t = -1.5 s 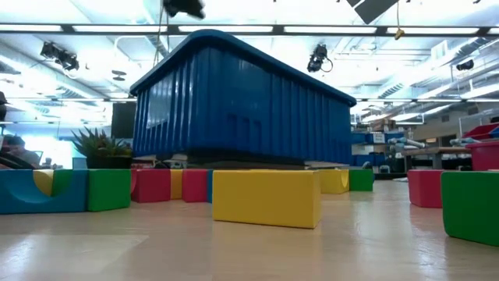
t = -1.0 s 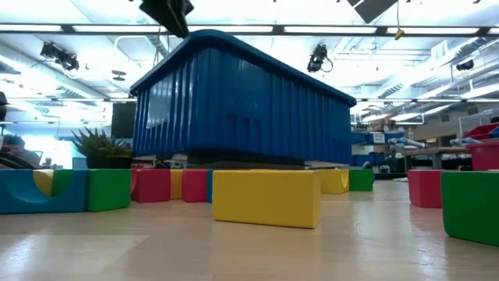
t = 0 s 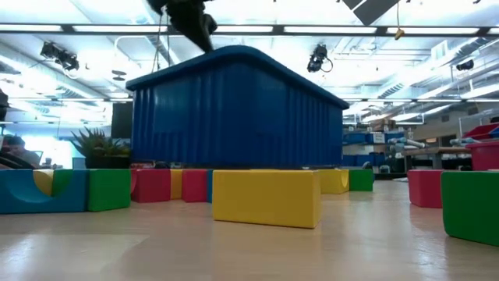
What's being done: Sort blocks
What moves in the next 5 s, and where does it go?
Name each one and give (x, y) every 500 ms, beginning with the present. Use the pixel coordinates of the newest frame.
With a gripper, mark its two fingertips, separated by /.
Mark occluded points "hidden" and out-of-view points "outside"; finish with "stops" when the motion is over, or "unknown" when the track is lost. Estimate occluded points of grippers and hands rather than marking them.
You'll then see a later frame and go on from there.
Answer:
blue plastic bin: (236, 113) (236, 110) (236, 107) (236, 108) (213, 100) (223, 105) (233, 111) (242, 114) (243, 111) (238, 106) (238, 106)
grey slotted divider: (371, 4) (372, 4) (372, 4) (371, 4) (371, 4) (371, 4) (372, 4) (372, 5) (365, 4) (342, 2) (365, 4)
potted succulent: (105, 152) (105, 152) (104, 152) (104, 152) (83, 150) (86, 151) (90, 152) stops
left gripper: (212, 56)/(209, 56) (214, 50)/(211, 50) (215, 44)/(213, 44) (207, 75)/(209, 66) (233, 62)/(233, 55) (257, 68)/(255, 62) (282, 75)/(277, 69) (304, 79)/(298, 73) (310, 58)/(304, 57) (276, 9)/(272, 8) (223, 33)/(219, 33)

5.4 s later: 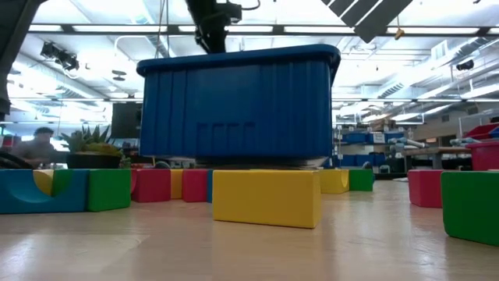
blue plastic bin: (238, 106) (239, 114) (248, 111) (249, 107) stops
grey slotted divider: (366, 6) (364, 6) (355, 7) (343, 5) (319, 8) (290, 13) (270, 19) (267, 23) (261, 25) (261, 24) (252, 15)
yellow arch block: (331, 181) (331, 181) (350, 182) stops
green block: (361, 180) (361, 180) (379, 180) stops
left gripper: (221, 62)/(216, 62) (226, 81)/(218, 81) (249, 69)/(242, 69) (238, 22)/(240, 14) outside outside outside outside outside outside outside
right gripper: outside outside outside outside outside outside (283, 2)/(287, 3) (278, 7)/(282, 8) (274, 8)/(278, 10) (274, 7)/(278, 9) outside

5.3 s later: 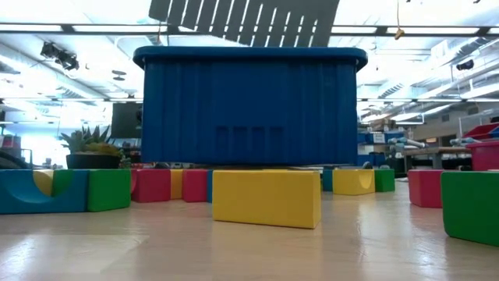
grey slotted divider: (246, 9) (245, 6) (240, 16) (249, 3) (257, 1) (255, 1) (252, 1) (253, 12) (257, 33) (260, 50) (253, 47)
right gripper: outside outside outside (340, 15)/(341, 7) (321, 1)/(325, 1) (321, 0)/(325, 0) (323, 0)/(327, 0) (323, 3)/(327, 3) (323, 7)/(327, 9) (322, 11)/(326, 13) (316, 4)/(320, 6)

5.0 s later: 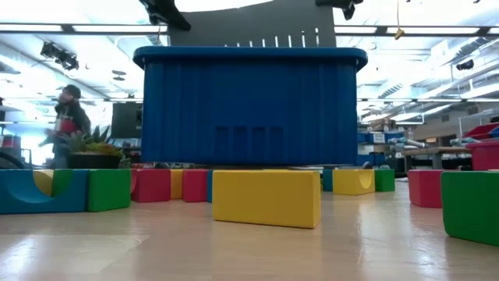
blue plastic bin: (249, 106) (247, 107) (244, 116) (245, 116) (246, 116) (245, 117) (247, 116) (248, 115) (249, 114) (254, 116) (258, 115)
grey slotted divider: (253, 47) (249, 50) (244, 51) (244, 53) (243, 55) (245, 55) (247, 54) (249, 52) (250, 49) (253, 50) (256, 51)
left gripper: (190, 28)/(186, 30) (185, 34)/(181, 36) (179, 37)/(175, 38) (180, 35)/(176, 36) (181, 33)/(177, 35) (183, 30)/(179, 32) (187, 25)/(183, 27) (189, 20)/(185, 23) (191, 15)/(187, 18) (194, 19)/(190, 22) (194, 24)/(190, 26)
right gripper: (316, 3)/(320, 5) (310, 9)/(313, 11) (306, 10)/(310, 12) (307, 16)/(311, 18) (309, 22)/(313, 23) (313, 26)/(317, 27) (318, 29)/(322, 31) (321, 29)/(325, 30) (323, 28)/(327, 29) (326, 28)/(330, 30) (326, 22)/(330, 24)

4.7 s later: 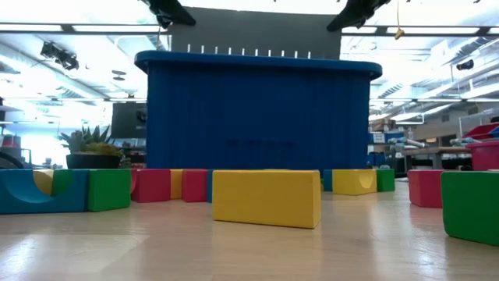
grey slotted divider: (255, 52) (256, 50) (255, 52) (256, 52) (255, 53) (253, 61) (252, 66) stops
left gripper: (195, 23)/(191, 26) (193, 25)/(189, 27) (192, 28)/(188, 30) (192, 30)/(188, 32) (191, 32)/(187, 34) (190, 40)/(187, 42) stops
right gripper: (327, 29)/(331, 30) (326, 17)/(329, 19) (324, 18)/(328, 20) (324, 15)/(327, 17) (322, 16)/(326, 18) (321, 24)/(325, 26) (319, 32)/(322, 34) (318, 36)/(322, 38) (315, 27)/(319, 29) (314, 30)/(318, 32) (318, 35)/(322, 36)

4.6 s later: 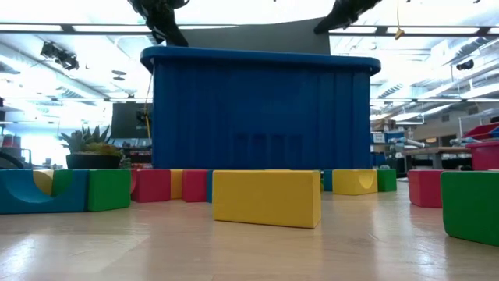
blue plastic bin: (260, 113) (261, 114) (261, 115) (262, 114) (262, 113) (263, 111) (265, 110) (274, 110) (283, 111) (286, 112) (288, 112)
grey slotted divider: (248, 65) (251, 65) (253, 65) (255, 64) (257, 64) (259, 66) (260, 71) hidden hidden hidden hidden
yellow arch block: (355, 182) (355, 182) (355, 182) (361, 182) (369, 183) (377, 184) (385, 185) stops
green block: (385, 180) (386, 180) (387, 180) (391, 181) (399, 181) (404, 181) hidden hidden hidden hidden hidden
blue block: (331, 180) (332, 180) (332, 180) (335, 181) (341, 181) (349, 182) (356, 183) stops
left gripper: (189, 46)/(185, 48) (190, 42)/(186, 44) (192, 39)/(188, 40) (192, 36)/(188, 38) (192, 35)/(188, 37) (192, 38)/(188, 39) (192, 42)/(188, 44) (196, 52)/(192, 53) (198, 62)/(194, 63) stops
right gripper: (314, 31)/(318, 33) (319, 36)/(323, 37) (324, 40)/(328, 42) (328, 41)/(332, 42) (332, 37)/(336, 39) (334, 36)/(338, 37) (336, 40)/(340, 41) (345, 51)/(349, 52) (349, 56)/(353, 57) (346, 47)/(356, 49) (342, 33)/(359, 38)

